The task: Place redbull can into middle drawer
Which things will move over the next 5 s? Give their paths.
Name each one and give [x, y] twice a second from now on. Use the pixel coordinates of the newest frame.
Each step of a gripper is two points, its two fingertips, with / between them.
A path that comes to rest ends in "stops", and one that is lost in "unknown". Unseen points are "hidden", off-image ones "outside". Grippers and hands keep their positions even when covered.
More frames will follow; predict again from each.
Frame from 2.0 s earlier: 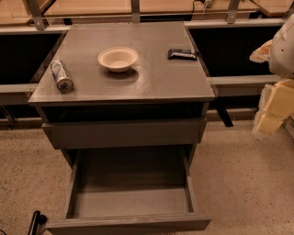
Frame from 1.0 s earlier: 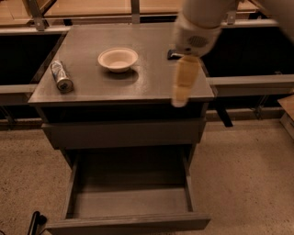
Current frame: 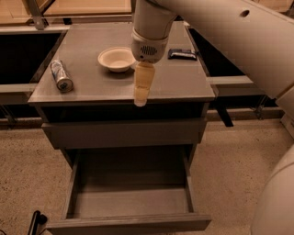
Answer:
silver and blue Red Bull can: [62, 76] [62, 76] [62, 76] [62, 76] [62, 76] [62, 76] [62, 76] [60, 77] [57, 79] [53, 81] [54, 80]
robot gripper: [140, 105]/[151, 50] [108, 93]/[130, 54] [75, 84]/[112, 52] [67, 81]/[109, 52] [58, 83]/[102, 54] [43, 86]/[91, 59] [28, 89]/[81, 63] [36, 90]/[75, 70] [41, 90]/[68, 73] [46, 90]/[62, 77] [51, 88]/[64, 76]

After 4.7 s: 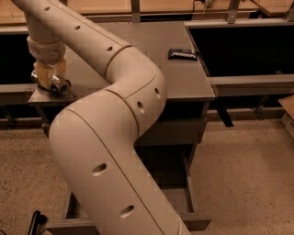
silver and blue Red Bull can: [51, 82] [55, 79] [59, 75] [63, 72] [67, 68] [70, 64] [82, 83] [100, 110] [119, 130] [125, 132] [139, 139]
robot gripper: [47, 90]/[60, 78] [53, 87]/[65, 75] [58, 85]/[70, 71] [64, 83]/[75, 68] [69, 80]/[79, 65] [74, 77]/[83, 62] [88, 96]/[94, 79] [106, 122]/[109, 104] [125, 141]/[126, 124] [131, 144]/[132, 126] [145, 151]/[146, 133]

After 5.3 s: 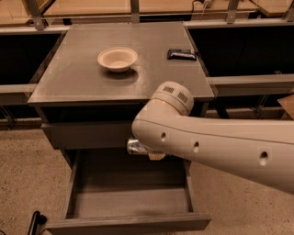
silver and blue Red Bull can: [149, 147] [148, 150] [157, 163] [159, 180] [160, 186] [144, 183] [130, 183] [130, 185] stops
robot gripper: [156, 160]/[157, 142] [154, 162]/[156, 145] [161, 174]/[166, 159] [163, 191]/[168, 176] [164, 196]/[169, 182] [148, 193]/[152, 179] [134, 192]/[137, 178] [134, 193]/[137, 180] [134, 195]/[136, 182] [134, 194]/[136, 180] [136, 200]/[134, 172]

